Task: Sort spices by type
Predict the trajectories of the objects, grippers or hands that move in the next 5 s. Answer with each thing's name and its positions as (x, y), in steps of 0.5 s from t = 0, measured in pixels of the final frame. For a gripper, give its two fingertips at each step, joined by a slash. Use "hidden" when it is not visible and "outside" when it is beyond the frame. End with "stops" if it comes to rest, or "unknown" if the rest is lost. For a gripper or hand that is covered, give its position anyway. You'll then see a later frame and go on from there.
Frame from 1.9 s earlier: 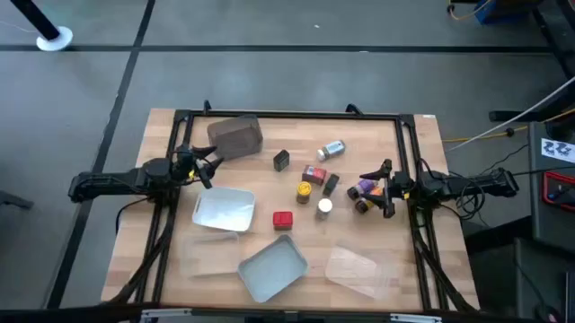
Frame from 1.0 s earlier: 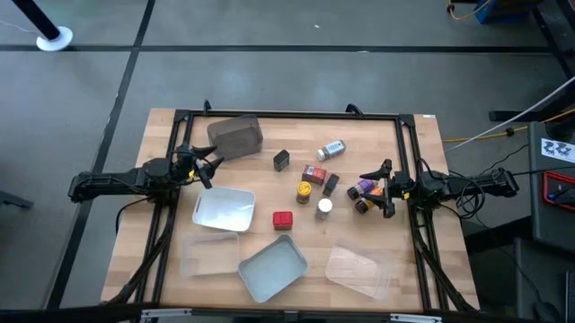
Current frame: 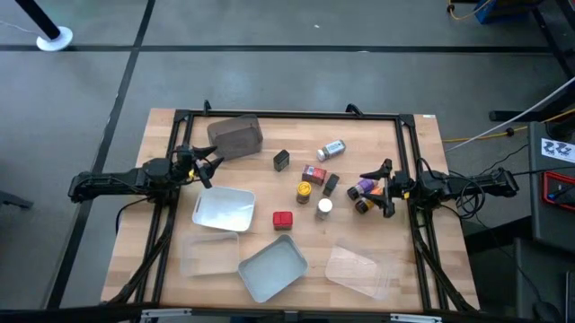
black spice tin: (281, 161) (281, 161) (281, 161) (281, 161) (281, 161) (281, 161) (281, 161) (281, 161) (281, 160) (279, 158) (267, 142)
robot's left gripper: (217, 148)/(224, 158) (218, 149)/(224, 157) (213, 140)/(218, 148) (224, 125)/(231, 135) (263, 120)/(272, 130) (281, 133)/(289, 143) (281, 146)/(289, 155) (279, 150)/(287, 159) (281, 154)/(286, 161) (281, 150)/(285, 154) (269, 124)/(274, 129)
robot's right gripper: (360, 193)/(360, 176) (360, 191)/(360, 175) (364, 179)/(366, 163) (371, 168)/(375, 152) (368, 167)/(374, 152) stops

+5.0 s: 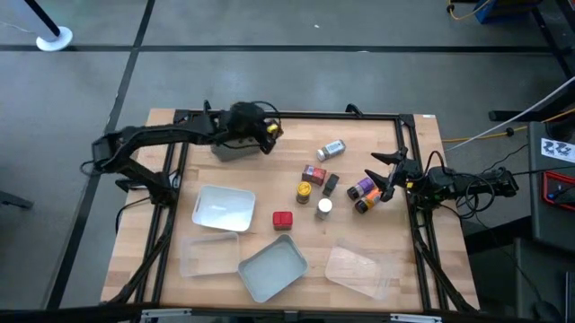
black spice tin: (267, 142) (254, 135) (252, 137) (253, 139) (253, 139) (253, 139) (253, 139) (253, 139) (253, 139) hidden hidden
robot's left gripper: (269, 124)/(274, 129) (244, 125)/(249, 129) (248, 133)/(253, 137) (253, 135)/(258, 139) (251, 135)/(258, 141) (251, 132)/(259, 139) (248, 127)/(256, 134) (246, 122)/(255, 130) (249, 121)/(257, 129) (257, 132)/(264, 140) (263, 142)/(269, 152)
robot's right gripper: (365, 169)/(372, 154) (365, 170)/(371, 155) (364, 171)/(371, 156) (364, 171)/(371, 156) (364, 171)/(371, 156) (364, 171)/(371, 156) (366, 170)/(372, 155) (378, 167)/(382, 151) (372, 186)/(376, 170) (386, 203)/(384, 186) (380, 205)/(375, 188)

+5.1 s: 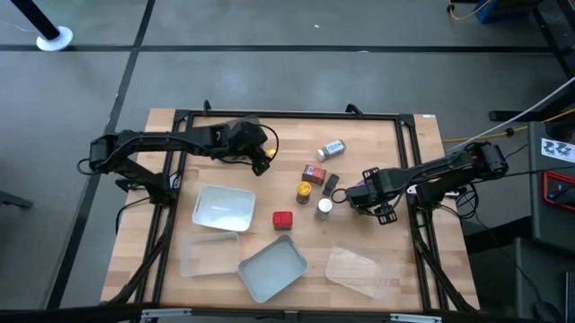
orange spice bottle with black cap: hidden hidden hidden hidden hidden hidden hidden hidden (353, 201) (341, 196) (334, 196)
robot's left gripper: (263, 143)/(269, 153) (263, 143)/(270, 153) (264, 143)/(270, 153) (264, 143)/(270, 153) (265, 142)/(272, 152) (268, 141)/(274, 151) (268, 140)/(274, 150) (280, 141)/(285, 152) (292, 156)/(295, 170) (304, 178)/(305, 193) (316, 184)/(317, 199)
robot's right gripper: (379, 206)/(374, 190) (376, 208)/(372, 193) (374, 211)/(372, 200) (372, 213)/(372, 201) (371, 216)/(371, 205) (372, 221)/(371, 213) (366, 223)/(365, 215) (370, 221)/(369, 213) (359, 212)/(357, 203) (344, 200)/(342, 191) (337, 201)/(335, 191)

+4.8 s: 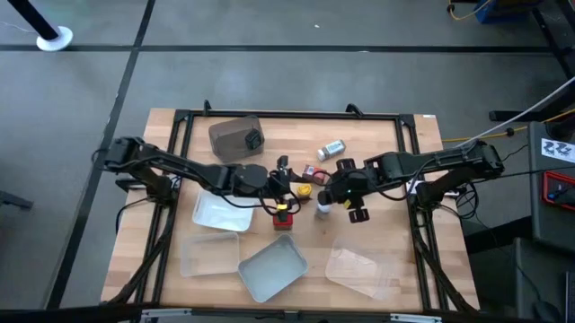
orange spice bottle with black cap: (335, 196) (332, 196) (331, 196) (329, 196) (326, 196) (323, 195) (323, 195) (325, 197) (348, 217) (354, 242) (349, 254)
robot's left gripper: (312, 183)/(312, 198) (316, 184)/(317, 199) (318, 184)/(318, 198) (317, 183)/(318, 203) (316, 184)/(317, 204) (315, 185)/(317, 202) (316, 187)/(316, 200) (317, 190)/(318, 202) (340, 206)/(339, 220) (355, 238)/(354, 251) (345, 245)/(345, 257)
robot's right gripper: (338, 201)/(336, 191) (335, 201)/(333, 191) (333, 201)/(331, 191) (332, 201)/(330, 191) (326, 201)/(325, 191) (324, 201)/(322, 190) (324, 202)/(322, 188) (339, 202)/(335, 182) (359, 184)/(357, 163) (381, 166)/(382, 144) (382, 175)/(383, 155)

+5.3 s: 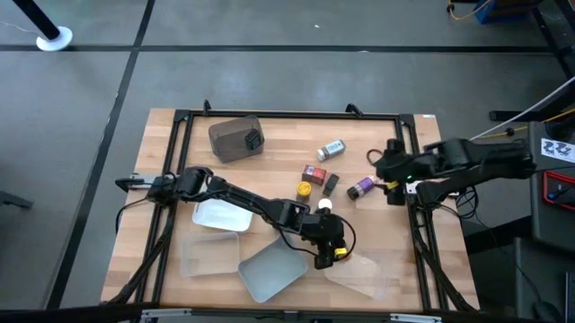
robot's left gripper: (339, 239)/(340, 251) (335, 232)/(335, 243) (335, 232)/(334, 244) (337, 234)/(336, 248) (341, 234)/(339, 249) (342, 232)/(341, 249) (346, 229)/(344, 247) (337, 214)/(335, 233) (327, 214)/(325, 232) stops
robot's right gripper: (373, 184)/(374, 165) (369, 197)/(370, 179) (371, 203)/(372, 186) (371, 206)/(370, 190) (368, 207)/(368, 190) (368, 207)/(368, 190) (368, 201)/(367, 184) (367, 199)/(364, 182) (368, 190)/(365, 174) (367, 194)/(364, 182) (373, 193)/(370, 184)

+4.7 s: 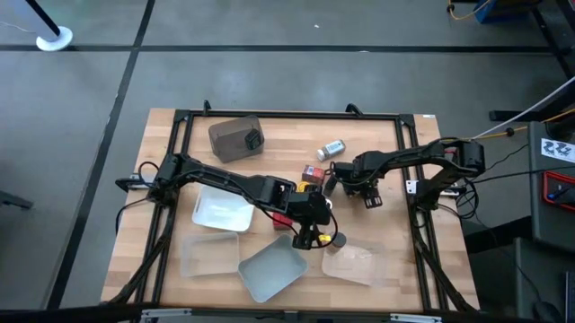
purple spice bottle with black cap: (356, 184) (358, 183) (360, 180) (357, 181) (354, 181) (351, 181) (348, 181) (347, 180) (346, 184) (347, 214) (348, 254)
robot's left gripper: (326, 214)/(323, 232) (329, 205)/(328, 224) (333, 188)/(334, 206) (341, 177)/(344, 194) (340, 171)/(344, 188) (337, 172)/(340, 188) (340, 171)/(343, 188) (341, 174)/(343, 186) (341, 174)/(343, 186) (352, 196)/(352, 209) (347, 244)/(344, 259)
robot's right gripper: (367, 192)/(365, 184) (373, 192)/(371, 183) (370, 190)/(369, 181) (356, 193)/(354, 184) (349, 195)/(347, 186) (345, 195)/(342, 185) (342, 195)/(338, 185) (341, 195)/(338, 185) (344, 197)/(340, 181) (366, 185)/(363, 164) (371, 177)/(371, 156)

